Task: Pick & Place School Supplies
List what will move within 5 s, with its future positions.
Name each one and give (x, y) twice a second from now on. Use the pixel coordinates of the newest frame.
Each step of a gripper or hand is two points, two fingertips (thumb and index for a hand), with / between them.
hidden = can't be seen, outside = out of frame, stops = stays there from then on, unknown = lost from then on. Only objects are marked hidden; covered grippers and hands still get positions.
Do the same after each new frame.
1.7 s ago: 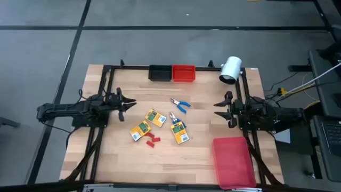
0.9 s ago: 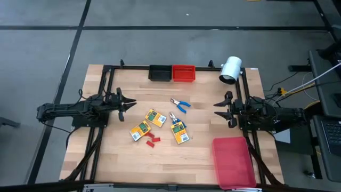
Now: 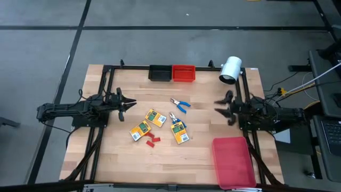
robot's left gripper: (137, 101)/(137, 103) (136, 99)/(137, 101) (134, 92)/(135, 94) (132, 89)/(133, 90) (130, 100)/(129, 102) (114, 87)/(112, 88) (120, 92)/(117, 93) (142, 95)/(143, 99) (155, 116)/(156, 117) (171, 126)/(173, 127) (169, 125)/(172, 126)
robot's right gripper: (215, 110)/(214, 104) (219, 102)/(216, 99) (224, 90)/(221, 89) (222, 90)/(218, 91) (207, 104)/(204, 103) (191, 124)/(191, 123) (190, 120)/(190, 118) (194, 123)/(196, 120) (195, 126)/(196, 123) (196, 130)/(197, 127) (197, 135)/(199, 132)

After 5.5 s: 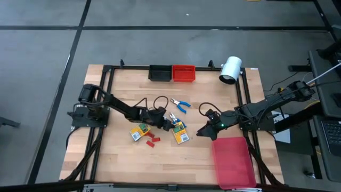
yellow crayon box: (180, 133) (181, 134) (184, 126) (182, 99) (176, 65) (177, 66) (178, 68) stops
red-gloved hand: outside outside outside outside outside outside outside (158, 183)/(155, 173) (157, 181)/(154, 169) (157, 178)/(153, 165) (157, 176)/(152, 163)
robot's left gripper: (172, 125)/(175, 127) (177, 130)/(178, 131) (179, 127)/(179, 127) (167, 79)/(167, 79) (174, 65)/(174, 65) (181, 65)/(181, 65) (181, 68)/(181, 68) (178, 68)/(178, 68) (178, 66)/(178, 67) (178, 58)/(179, 63) (167, 64)/(168, 68)
robot's right gripper: (197, 135)/(198, 132) (197, 134)/(198, 131) (194, 131)/(194, 128) (193, 125)/(193, 121) (199, 110)/(203, 106) (203, 108)/(207, 104) stops

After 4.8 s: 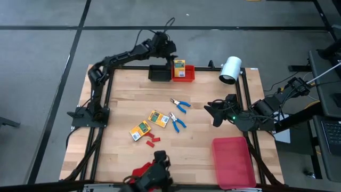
yellow crayon box: (158, 119) (158, 119) (158, 119) (158, 119) (158, 119) (162, 108) (169, 90) (175, 72) (178, 66) stops
red-gloved hand: (157, 176)/(152, 163) outside outside outside outside outside outside (160, 183)/(159, 173) (161, 181)/(160, 171) (161, 179)/(161, 169) (161, 178)/(161, 167)
robot's left gripper: (176, 51)/(177, 56) (146, 104)/(146, 108) (147, 111)/(150, 111) (149, 113)/(151, 115) (152, 117)/(154, 118) (159, 114)/(159, 114) (169, 79)/(169, 79) (176, 65)/(176, 65) stops
robot's right gripper: (204, 107)/(208, 103) (204, 107)/(207, 103) (204, 113)/(207, 109) (204, 114)/(207, 109) (204, 114)/(207, 109) (204, 114)/(207, 109) (204, 112)/(207, 107) (206, 107)/(209, 103) stops

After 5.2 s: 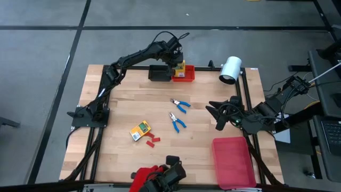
yellow crayon box: (140, 131) (140, 131) (140, 131) (140, 131) (140, 131) (140, 131) (140, 131) (140, 131) (140, 131) (141, 133) (153, 121)
red-gloved hand: (161, 178)/(161, 167) (159, 173)/(158, 160) outside outside outside outside outside outside outside outside outside
robot's left gripper: (177, 66)/(177, 66) (177, 52)/(177, 56) (146, 93)/(147, 95) (142, 118)/(142, 121) (143, 118)/(143, 120) (146, 118)/(145, 121) (145, 119)/(144, 122) (145, 120)/(144, 122) (146, 122)/(145, 125) (143, 126)/(143, 126) (156, 121)/(156, 121)
robot's right gripper: (206, 107)/(209, 102) (206, 107)/(209, 102) (206, 108)/(210, 104) (207, 111)/(210, 106) (208, 112)/(211, 106) (212, 113)/(214, 107) stops

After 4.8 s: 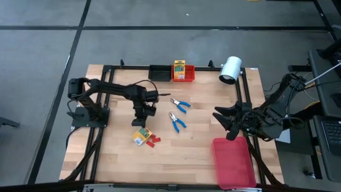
yellow crayon box: (142, 135) (171, 100) (177, 85) (178, 74) stops
robot's left gripper: (145, 128)/(145, 128) (173, 95)/(173, 95) (180, 65)/(180, 65) (178, 64)/(178, 64) (176, 65)/(176, 65) (177, 66)/(177, 66) (174, 55)/(175, 59) (151, 108)/(150, 111) (144, 122)/(145, 126) (149, 120)/(150, 123) (148, 118)/(149, 121)
robot's right gripper: (213, 113)/(215, 108) (214, 111)/(216, 106) (214, 110)/(217, 105) (215, 109)/(218, 104) (215, 109)/(218, 104) (215, 109)/(217, 104) (215, 109)/(217, 104) (209, 119)/(210, 114) (205, 131)/(206, 126) (184, 119)/(187, 114) (182, 116)/(184, 110)

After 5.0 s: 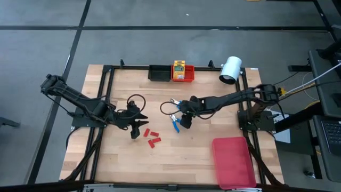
blue-handled pliers: (180, 105) (178, 107) (177, 110) (208, 136) (226, 150) (231, 153) (230, 156) stops
robot's left gripper: (148, 118)/(149, 121) (148, 118)/(149, 122) (148, 119)/(148, 122) (143, 117)/(144, 119) stops
robot's right gripper: (182, 116)/(184, 110) (181, 113)/(183, 108) (180, 116)/(180, 115) (214, 142)/(214, 140) (231, 157)/(232, 156) (235, 160)/(236, 159) (233, 164)/(237, 158) (207, 153)/(209, 145) (185, 131)/(185, 124) (173, 133)/(174, 127) (174, 130)/(177, 124)

